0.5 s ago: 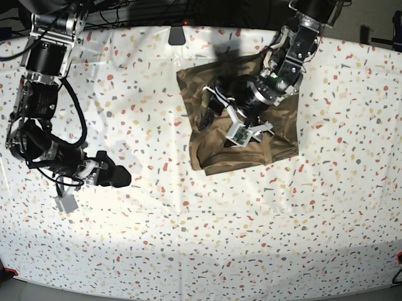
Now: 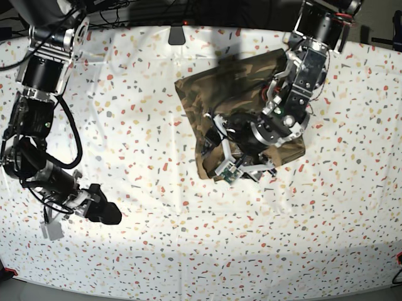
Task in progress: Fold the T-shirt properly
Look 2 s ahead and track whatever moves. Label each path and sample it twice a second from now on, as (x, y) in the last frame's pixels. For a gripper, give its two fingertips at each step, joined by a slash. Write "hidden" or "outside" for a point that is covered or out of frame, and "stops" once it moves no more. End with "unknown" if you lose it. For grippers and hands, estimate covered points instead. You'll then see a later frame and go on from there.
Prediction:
robot's left gripper: (226, 173)/(206, 155) (320, 188)/(295, 175) (346, 101)/(320, 88) (332, 41)/(307, 25) outside
robot's right gripper: (119, 224)/(107, 226) (90, 200)/(78, 202) (51, 114)/(42, 116) (71, 39)/(60, 42) outside

